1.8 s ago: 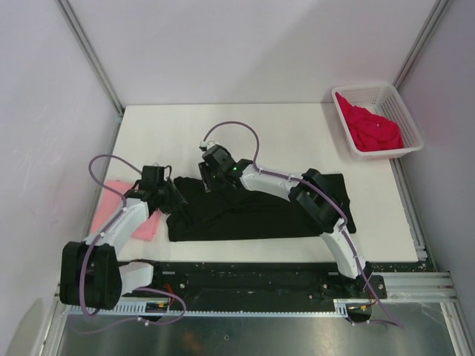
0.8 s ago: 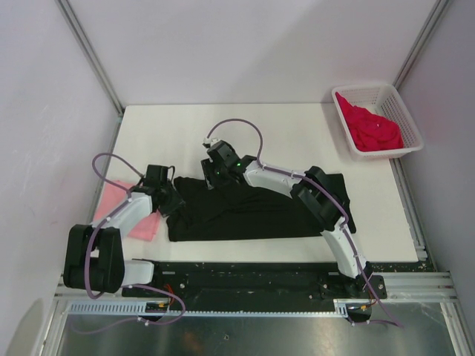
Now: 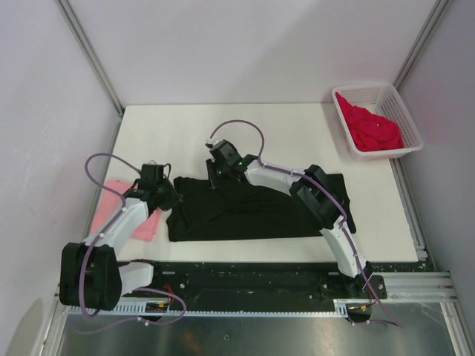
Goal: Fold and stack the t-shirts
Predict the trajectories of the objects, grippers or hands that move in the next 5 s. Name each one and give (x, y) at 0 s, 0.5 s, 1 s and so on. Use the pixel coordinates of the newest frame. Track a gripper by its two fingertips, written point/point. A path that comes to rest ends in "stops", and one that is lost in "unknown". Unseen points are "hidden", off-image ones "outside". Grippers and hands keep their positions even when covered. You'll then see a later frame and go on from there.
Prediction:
robot's left gripper: (180, 200)/(180, 200) (182, 198)/(182, 198) (185, 204)/(185, 204) (189, 210)/(189, 210) (198, 220)/(198, 220) (191, 217)/(191, 217) (188, 217)/(191, 215) (193, 217)/(197, 215) (205, 223)/(205, 223) (197, 223)/(198, 223) (181, 231)/(188, 221)
robot's right gripper: (209, 186)/(213, 185) (216, 183)/(216, 183) (225, 195)/(225, 195) (237, 210)/(237, 210) (245, 214)/(245, 214) (242, 218)/(242, 218) (243, 218)/(245, 218) (245, 214)/(251, 213) (240, 220)/(244, 219) (242, 219)/(246, 219) (246, 199)/(251, 199)

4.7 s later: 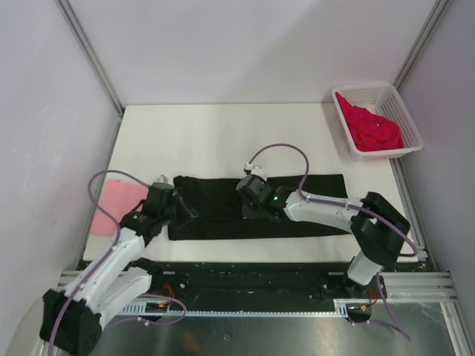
black t-shirt: (259, 208) (259, 208) (259, 208) (261, 207) (267, 195) (273, 180) stops
robot's left gripper: (192, 217)/(196, 214) (177, 239)/(184, 227) (172, 240)/(179, 226) (173, 229)/(179, 219) (185, 173)/(191, 166) (218, 125)/(225, 119) (203, 128)/(208, 124) (193, 128)/(203, 122) (229, 158)/(237, 154) (258, 238)/(266, 237) (277, 251)/(286, 248)
robot's right gripper: (244, 212)/(248, 211) (248, 199)/(253, 199) (254, 203)/(259, 203) (260, 201)/(265, 201) (279, 187)/(284, 188) (296, 185)/(301, 186) (299, 189)/(304, 190) (300, 191)/(305, 192) (314, 195)/(319, 197) (321, 197)/(325, 199) (321, 198)/(325, 200)

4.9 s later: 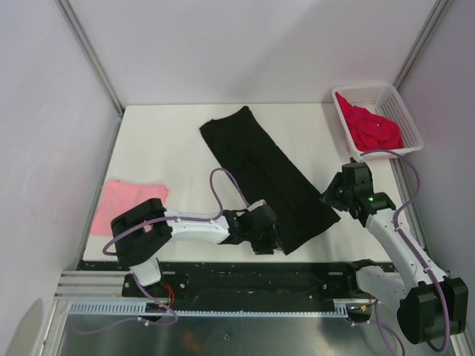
black t-shirt: (270, 179) (270, 179) (268, 180) (260, 185) stops
robot's left gripper: (274, 252)/(283, 249) (281, 252)/(289, 249) (287, 250)/(287, 250) (249, 252)/(249, 252) (236, 249)/(236, 249) (249, 264)/(257, 263) (245, 256)/(255, 255) (232, 259)/(243, 255) (231, 260)/(242, 257) (231, 261)/(243, 257) (238, 262)/(250, 258)
robot's right gripper: (321, 197)/(325, 200) (319, 199)/(324, 201) (318, 200)/(322, 202) (300, 216)/(305, 217) (295, 223)/(299, 225) (297, 227)/(302, 228) (285, 233)/(291, 233) (266, 239)/(273, 238) (270, 242)/(271, 241) (275, 243)/(275, 243) (276, 236)/(285, 235)

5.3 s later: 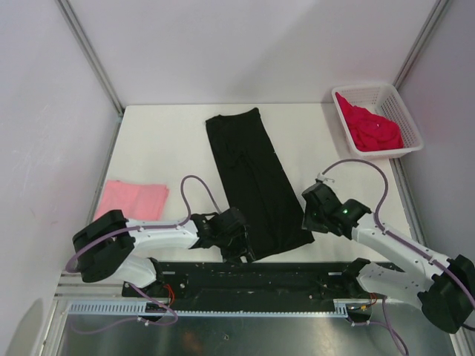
black t-shirt: (257, 186) (257, 186) (257, 186) (257, 186) (257, 186) (257, 186) (256, 184) (253, 180) (251, 173) (249, 165) (249, 162)
robot's left gripper: (243, 262)/(254, 259) (243, 263)/(254, 260) (244, 264)/(254, 260) (246, 263)/(256, 259) (250, 262)/(258, 259) (255, 259)/(255, 259) (254, 262)/(254, 262) (250, 240)/(250, 240) (246, 207)/(246, 207) (237, 181)/(237, 181) (228, 174)/(228, 174)
robot's right gripper: (303, 225)/(311, 226) (315, 235)/(322, 238) (312, 232)/(321, 236) (310, 237)/(319, 241) (307, 235)/(315, 239) (309, 237)/(310, 237) (304, 243)/(304, 243) (297, 217)/(297, 217) (284, 186)/(284, 186) (275, 162)/(275, 162) (273, 155)/(273, 155)

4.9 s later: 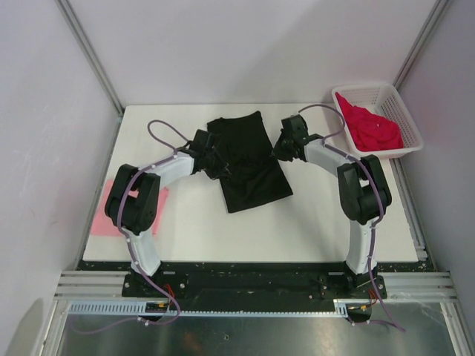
black t-shirt: (249, 162) (249, 162) (249, 162) (249, 162) (249, 162) (249, 160) (249, 159) (250, 159) (254, 165) (256, 171) (256, 171)
robot's left gripper: (229, 174)/(229, 174) (226, 174)/(226, 174) (218, 176)/(227, 168) (228, 170)/(228, 170) (234, 175)/(234, 175) (230, 164)/(230, 164) (226, 161)/(226, 161) (227, 158)/(227, 158) (229, 156)/(230, 155) (217, 183)/(221, 181) (225, 208)/(225, 208)
robot's right gripper: (273, 156)/(273, 156) (274, 154)/(274, 154) (272, 148)/(280, 151) (268, 156)/(270, 156) (264, 161)/(265, 161) (269, 156)/(272, 157) (274, 153)/(279, 155) (278, 179)/(283, 181) (277, 197)/(282, 199) (284, 185)/(289, 187) (281, 171)/(283, 172)

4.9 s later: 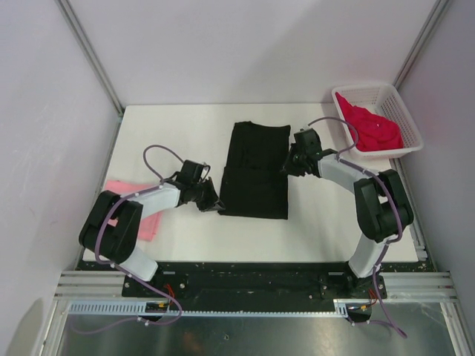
robot's left gripper: (224, 208)/(224, 208) (225, 210)/(225, 210) (225, 210)/(225, 210) (225, 204)/(227, 203) (224, 206)/(227, 205) (224, 207)/(227, 206) (224, 208)/(226, 207) (218, 216)/(222, 214) (216, 219)/(221, 217) (219, 214)/(223, 212) (222, 212)/(222, 212)
robot's right gripper: (281, 170)/(283, 171) (280, 172)/(282, 173) (284, 166)/(285, 166) (286, 166)/(290, 168) (286, 218)/(292, 220) (285, 214)/(290, 216) (284, 217)/(289, 219) stops

